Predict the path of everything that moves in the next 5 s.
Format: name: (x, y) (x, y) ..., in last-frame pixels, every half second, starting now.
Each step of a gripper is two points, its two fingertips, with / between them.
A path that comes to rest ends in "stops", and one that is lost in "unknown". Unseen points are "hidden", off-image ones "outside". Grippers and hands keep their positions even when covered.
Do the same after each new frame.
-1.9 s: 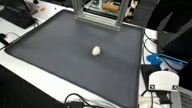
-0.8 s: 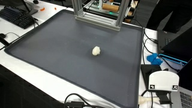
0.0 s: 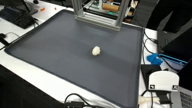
wooden roller with handle: (111, 6) (111, 6) (111, 6) (111, 6) (111, 6) (111, 5) (114, 7) (117, 16) (116, 19) (110, 25) (101, 34)
black robot gripper: outside outside outside outside outside outside outside outside outside (100, 3)/(117, 6) (97, 11)/(113, 15)

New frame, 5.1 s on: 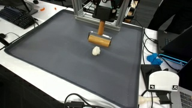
wooden roller with handle: (100, 35) (98, 42) (97, 44) (97, 42) (97, 42) (98, 43) (98, 44) (98, 45) (98, 47) (98, 45) (99, 42)
black robot gripper: (96, 13)/(112, 17) (94, 21)/(109, 25) (92, 24)/(107, 27) (93, 24)/(107, 27) (93, 24)/(107, 27) (94, 24)/(108, 28) (94, 25)/(108, 28) (94, 26)/(108, 29) (94, 28)/(108, 31) (94, 26)/(108, 29) (95, 25)/(108, 28)

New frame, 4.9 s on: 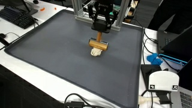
wooden roller with handle: (99, 42) (99, 42) (97, 43) (92, 45) (92, 45) (92, 46) (94, 46) (97, 46) (100, 45) (102, 45) (99, 46)
black robot gripper: (95, 25)/(108, 28) (95, 25)/(108, 28) (94, 25)/(107, 29) (92, 24)/(102, 30) (93, 26)/(101, 31) (94, 27)/(100, 32) (97, 27)/(102, 32) (100, 28)/(105, 32) (102, 28)/(108, 33) (104, 28)/(111, 33) (101, 29)/(107, 33)

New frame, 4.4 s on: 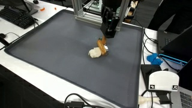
wooden roller with handle: (103, 45) (99, 46) (96, 46) (93, 47) (92, 47) (94, 47) (98, 46) (101, 45) (103, 45) (104, 45) (101, 45)
black robot gripper: (105, 28)/(111, 33) (102, 29)/(108, 33) (99, 29)/(105, 34) (96, 29)/(102, 35) (96, 30)/(101, 35) (98, 30)/(105, 35) (102, 29)/(109, 34) (105, 29)/(113, 34) (107, 28)/(115, 33) (107, 28)/(115, 33) (105, 29)/(111, 34)

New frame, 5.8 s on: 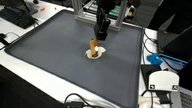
wooden roller with handle: (94, 47) (91, 47) (91, 48) (92, 47) (93, 47) (93, 47) (93, 47) (94, 46) (96, 46) (98, 45) (99, 44)
black robot gripper: (99, 30)/(103, 35) (97, 31)/(100, 36) (97, 31)/(100, 37) (98, 31)/(100, 37) (102, 32)/(104, 37) (104, 33)/(107, 38) (105, 33)/(107, 38) (105, 32)/(108, 38) (107, 32)/(110, 37) (108, 30)/(112, 35) (107, 28)/(111, 33)

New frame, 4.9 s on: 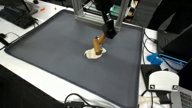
wooden roller with handle: (99, 44) (98, 44) (99, 38) (103, 27) (102, 19) (102, 12) (103, 13) (105, 12) (107, 8) (110, 5) (111, 4)
black robot gripper: (107, 28)/(111, 33) (105, 25)/(111, 30) (102, 15)/(112, 20) (101, 3)/(113, 7) outside outside outside outside outside outside outside

